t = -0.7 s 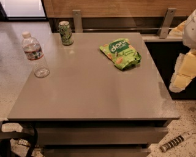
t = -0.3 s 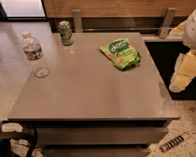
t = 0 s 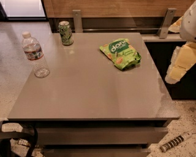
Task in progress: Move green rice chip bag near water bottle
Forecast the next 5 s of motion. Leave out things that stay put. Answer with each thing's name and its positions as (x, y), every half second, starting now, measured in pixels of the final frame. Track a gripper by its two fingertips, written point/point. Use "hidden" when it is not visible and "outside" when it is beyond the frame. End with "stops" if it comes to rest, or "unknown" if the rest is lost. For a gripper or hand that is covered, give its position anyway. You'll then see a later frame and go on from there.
robot gripper: (170, 82)/(169, 29) (152, 58)/(168, 24) (134, 44)/(159, 24) (120, 41)/(149, 29) (115, 48)/(146, 38) (114, 52)/(143, 42) (113, 55)/(141, 45) (113, 58)/(137, 50) (115, 59)/(131, 53) (116, 59)/(126, 54) (117, 59)/(124, 55)

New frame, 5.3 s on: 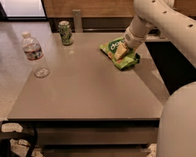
green rice chip bag: (121, 53) (125, 50) (126, 48) (126, 46) (125, 44) (101, 56) (80, 65) (67, 68) (63, 68) (62, 67) (62, 65)
robot gripper: (117, 59)/(124, 55) (122, 56)/(129, 52) (124, 55)/(131, 51) (125, 56)/(132, 51) (125, 56)/(132, 52) (104, 69)/(111, 63) (84, 79)/(90, 72) (72, 83)/(79, 76) (68, 83)/(75, 76) (68, 82)/(75, 75) (68, 81)/(77, 72)

